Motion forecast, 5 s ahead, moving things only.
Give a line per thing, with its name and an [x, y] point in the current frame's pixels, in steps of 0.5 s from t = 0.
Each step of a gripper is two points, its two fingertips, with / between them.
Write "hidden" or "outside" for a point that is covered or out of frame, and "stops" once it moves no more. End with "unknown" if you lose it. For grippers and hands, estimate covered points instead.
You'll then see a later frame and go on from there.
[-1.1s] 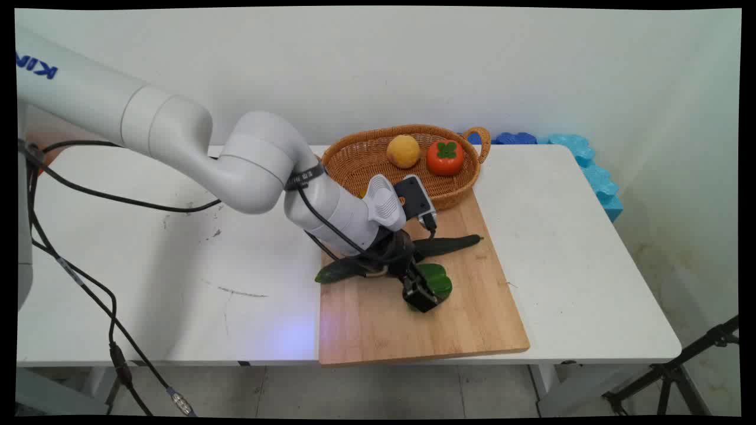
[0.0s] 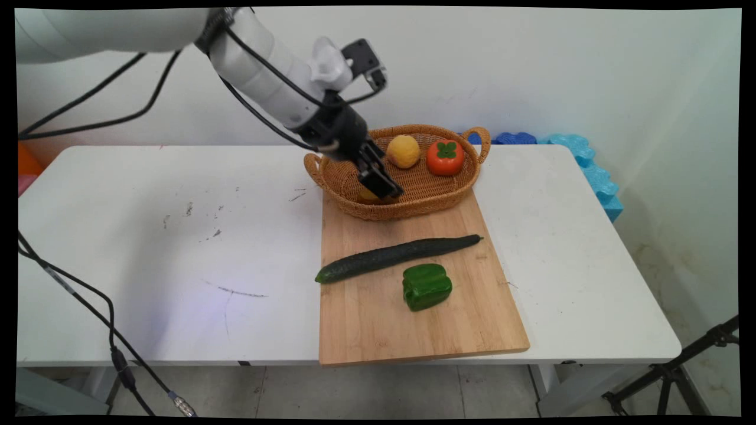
brown potato: [378, 196] [378, 196] [378, 196] [378, 196] [379, 192] [384, 175] [382, 175] [367, 198] [358, 232] [354, 276] [357, 293]
robot gripper: [385, 198]/[400, 191] [372, 189]/[382, 184] [368, 189]/[375, 183] [377, 196]/[383, 190] [381, 195]/[387, 188] [384, 177]/[392, 171] [380, 177]/[389, 170] [363, 204]/[374, 195] [354, 240]/[364, 231] [352, 285]/[360, 277] [355, 304]/[363, 295]

